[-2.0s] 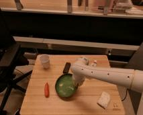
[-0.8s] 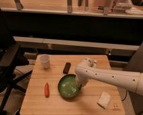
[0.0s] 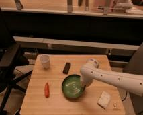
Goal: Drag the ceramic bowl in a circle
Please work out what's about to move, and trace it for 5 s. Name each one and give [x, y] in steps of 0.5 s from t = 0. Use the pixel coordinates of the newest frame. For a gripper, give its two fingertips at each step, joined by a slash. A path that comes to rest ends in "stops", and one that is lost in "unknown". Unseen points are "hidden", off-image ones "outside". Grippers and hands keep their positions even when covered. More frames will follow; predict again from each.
green ceramic bowl: [74, 87] [74, 87] [76, 88] [78, 89] [78, 89] [78, 90] [78, 90] [77, 90] stops
robot's right gripper: [85, 87]/[84, 87] [86, 87]/[85, 87] [87, 88]/[86, 88] [89, 88]/[88, 88] [88, 89]/[87, 89] [90, 89]/[89, 89] [90, 89]/[89, 89] [87, 89]/[86, 89] [89, 88]/[88, 89] [87, 88]/[87, 88] [88, 88]/[86, 88]

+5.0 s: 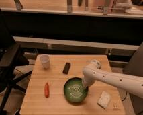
robot's right gripper: [88, 88]/[86, 88] [88, 87]/[86, 88] [88, 87]/[86, 87] [89, 87]/[87, 88] [87, 87]/[85, 87] [88, 86]/[85, 87] [88, 86]/[86, 87] [88, 86]/[86, 87] [87, 85]/[85, 86] [89, 85]/[85, 87] [86, 85]/[84, 85]

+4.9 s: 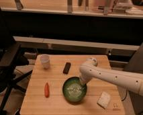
green ceramic bowl: [75, 89] [76, 89] [76, 89] [76, 89] [77, 89] [76, 88] [75, 88] [74, 87] [72, 86] [71, 86] [71, 87]
robot's right gripper: [85, 85]/[84, 85] [86, 85]/[85, 85] [86, 84]/[84, 85] [86, 84]/[86, 85] [86, 84]/[85, 84] [85, 83]/[85, 83] [85, 82]/[83, 83] [84, 81]/[82, 82] [83, 79]/[79, 82] [81, 79]/[78, 81] [81, 81]/[79, 82]

